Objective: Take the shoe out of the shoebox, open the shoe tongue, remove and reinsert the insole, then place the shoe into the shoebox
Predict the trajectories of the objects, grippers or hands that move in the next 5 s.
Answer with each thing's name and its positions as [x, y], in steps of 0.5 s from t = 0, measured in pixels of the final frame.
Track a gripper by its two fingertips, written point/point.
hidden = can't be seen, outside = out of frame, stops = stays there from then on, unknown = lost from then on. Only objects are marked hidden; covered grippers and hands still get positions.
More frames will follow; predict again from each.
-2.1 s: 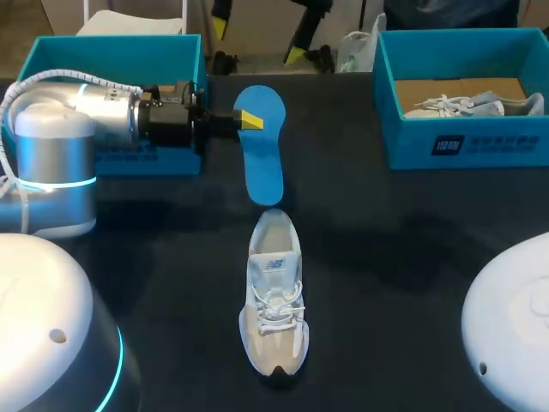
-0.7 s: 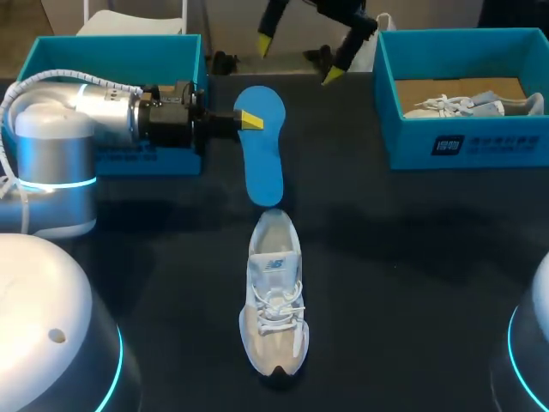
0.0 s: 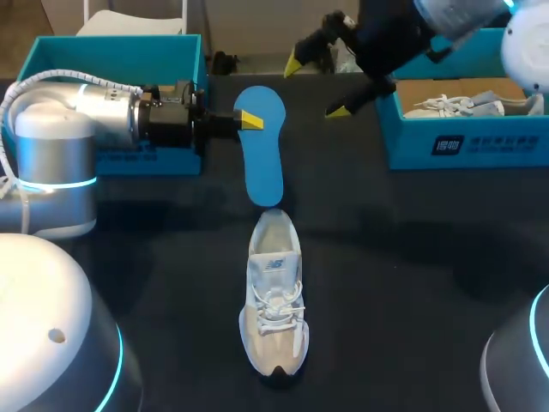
black and blue insole: [261, 143] [261, 143] [258, 135] [236, 100] [226, 84] [217, 70] [217, 79] [217, 91] [221, 106] [232, 106] [240, 111]
robot's left gripper: [262, 128]/[262, 126] [262, 128]/[262, 126] [258, 119]/[258, 117] [236, 95]/[236, 94] [229, 94]/[229, 94] [221, 87]/[221, 89] [218, 89]/[218, 92] [219, 89]/[219, 92] [224, 102]/[224, 105] [232, 101]/[232, 103] [243, 105]/[243, 107]
robot's right gripper: [287, 77]/[324, 112] [296, 84]/[317, 125] [305, 89]/[310, 132] [307, 95]/[307, 137] [308, 95]/[308, 137] [308, 95]/[308, 137] [308, 95]/[308, 137] [307, 95]/[308, 137] [307, 95]/[308, 137] [307, 94]/[307, 136] [287, 102]/[290, 142]

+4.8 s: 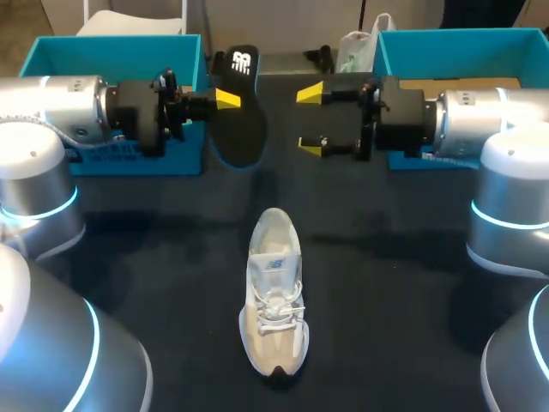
black and blue insole: [238, 110] [244, 112] [245, 115] [247, 118] [248, 122] [251, 122] [253, 122] [253, 122] [254, 126] [258, 128] [268, 128]
robot's left gripper: [239, 104]/[240, 107] [246, 106]/[246, 108] [246, 110]/[246, 112] [248, 111]/[248, 113] [249, 116]/[249, 118] [253, 115]/[253, 117] [253, 115]/[253, 117] [253, 115]/[253, 117] [253, 115]/[253, 119] [231, 104]/[225, 141] [233, 108]/[221, 154]
robot's right gripper: [298, 100]/[300, 141] [280, 101]/[285, 141] [268, 108]/[274, 145] [253, 119]/[262, 153] [250, 121]/[258, 148] [250, 129]/[256, 149] [250, 130]/[254, 145] [251, 131]/[254, 142] [253, 136]/[254, 138] [260, 140]/[261, 141] [265, 142]/[266, 143]

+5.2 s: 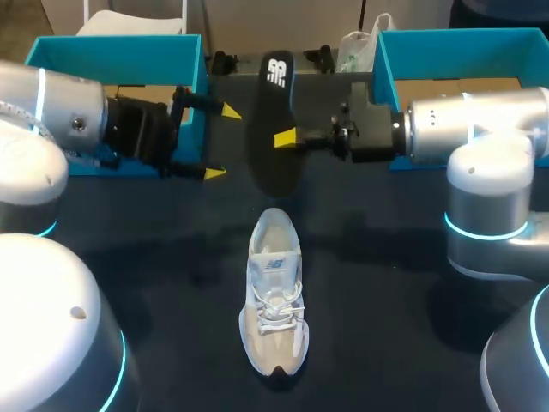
black and blue insole: [274, 129] [288, 132] [287, 140] [284, 146] [284, 150] [283, 153] [282, 157] [277, 161] [272, 165] stops
robot's left gripper: [237, 120]/[224, 168] [216, 123]/[206, 174] [208, 152]/[203, 198] [206, 163]/[205, 206] [214, 182]/[212, 220] [223, 202]/[218, 238] [228, 211]/[222, 246] [232, 221]/[225, 256] [237, 228]/[231, 264] stops
robot's right gripper: [276, 144]/[276, 145] [288, 153]/[289, 154] [287, 161]/[287, 161] [282, 168]/[283, 169] [282, 176]/[283, 176] [279, 179]/[280, 179] [281, 181]/[281, 181] [275, 185]/[275, 185] [270, 189]/[270, 189] stops

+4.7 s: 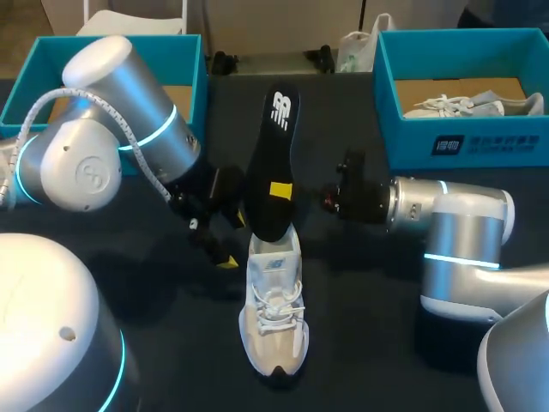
black and blue insole: [272, 166] [276, 171] [279, 176] [280, 181] [276, 186] [277, 199] [274, 213] [273, 220] stops
robot's right gripper: [271, 190]/[271, 189] [273, 193]/[273, 193] [276, 200]/[276, 199] [276, 204]/[276, 203] [273, 209]/[273, 208] [274, 222]/[275, 221] [272, 240]/[273, 240] [272, 245]/[272, 245] [272, 246]/[273, 245] [267, 245]/[269, 244] [265, 243]/[266, 240]

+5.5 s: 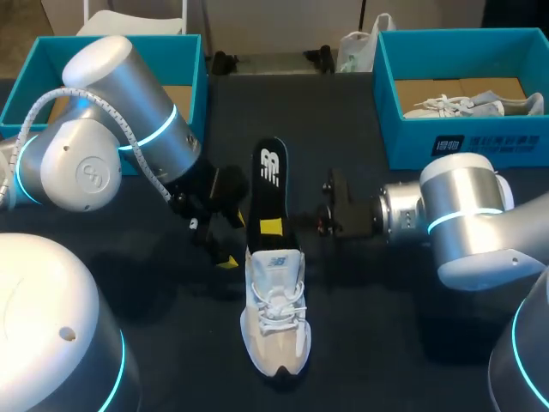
black and blue insole: [270, 216] [272, 220] [273, 237] [272, 246] [272, 245] [273, 248] [274, 255] [274, 262] [272, 271] stops
robot's right gripper: [260, 229]/[261, 225] [260, 221]/[261, 220] [263, 240]/[263, 240] [257, 253]/[258, 253] [254, 243]/[256, 239] [257, 230]/[259, 227] [260, 224]/[261, 223] [261, 241]/[262, 241] [256, 256]/[257, 256] [253, 244]/[256, 241] [255, 234]/[259, 231]

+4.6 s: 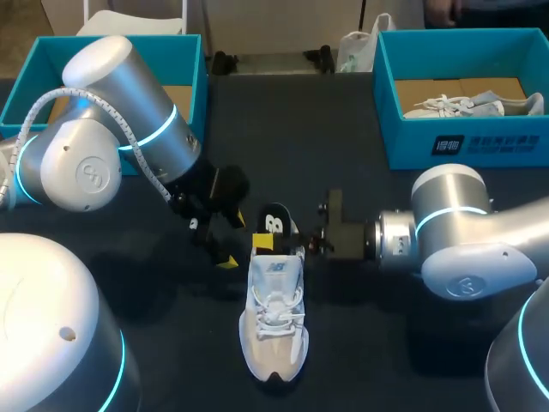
black and blue insole: [274, 273] [275, 273] [275, 281] [274, 290] [275, 286] [275, 288] [275, 294] [277, 290] stops
robot's left gripper: [239, 230]/[234, 265] [239, 230]/[234, 265] [239, 230]/[234, 265] [239, 230]/[234, 265] [239, 230]/[234, 265] [239, 230]/[234, 265] [239, 230]/[234, 265] [239, 230]/[234, 265] [232, 221]/[227, 257] [222, 212]/[218, 247] [202, 197]/[198, 231]
robot's right gripper: [252, 242]/[255, 239] [257, 233]/[260, 230] [261, 241]/[262, 241] [254, 257]/[256, 256] [252, 240]/[257, 237] [265, 233]/[268, 232] [261, 252]/[262, 252] [258, 248]/[265, 245] [259, 238]/[273, 231] [273, 234]/[287, 228] [288, 214]/[306, 210]

